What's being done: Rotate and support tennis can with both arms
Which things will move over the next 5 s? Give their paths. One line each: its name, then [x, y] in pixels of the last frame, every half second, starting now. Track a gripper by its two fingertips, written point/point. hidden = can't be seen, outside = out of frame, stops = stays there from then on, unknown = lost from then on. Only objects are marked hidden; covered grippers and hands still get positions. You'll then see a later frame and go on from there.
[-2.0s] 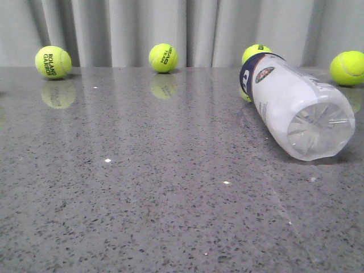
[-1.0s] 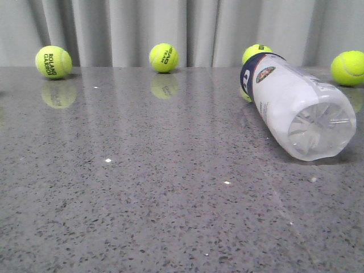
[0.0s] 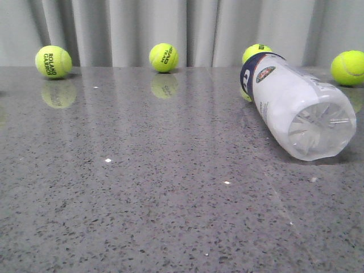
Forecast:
white and blue tennis can: [294, 104] [294, 104] [294, 104] [294, 104] [296, 105] [298, 105] [298, 88] [274, 57] [208, 46] [181, 59] [181, 88]
robot's right gripper: outside outside outside [325, 41]/outside [297, 84]/[341, 100] [285, 111]/[328, 128] [286, 111]/[323, 125] [274, 56]/[291, 56] [204, 68]/[199, 50] [189, 114]/[184, 94] [187, 124]/[183, 104]

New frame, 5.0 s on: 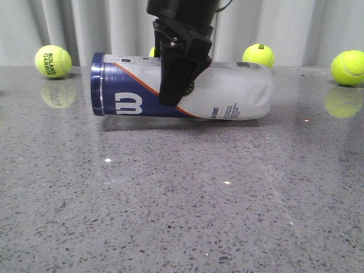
white and blue tennis can: [181, 88] [179, 93] [178, 94] [179, 99] stops
robot's left gripper: outside outside outside outside outside outside outside outside outside outside [31, 72]/[66, 44]
robot's right gripper: [187, 124]/[183, 104] [183, 125]/[181, 101] [200, 102]/[193, 79] [213, 49]/[239, 45] [307, 47]/[307, 47] outside outside outside outside outside outside

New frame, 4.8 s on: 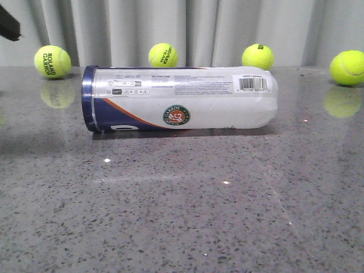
white and blue tennis can: [179, 98] [179, 97] [179, 98] [179, 98] [180, 98] [190, 98] [201, 91] [201, 89] [151, 44] [94, 2] [83, 32]
robot's left gripper: outside/[34, 36] [74, 86]/[101, 55] [103, 100]/[126, 65] [121, 97]/[144, 61] [130, 95]/[153, 58] [153, 103]/[173, 67] [169, 89]/[171, 84] [172, 81]/[174, 77] outside outside outside

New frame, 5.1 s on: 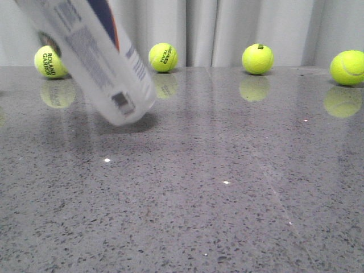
white and blue tennis can: [81, 38] [83, 40] [92, 36] [115, 33] [127, 32] [132, 32] stops

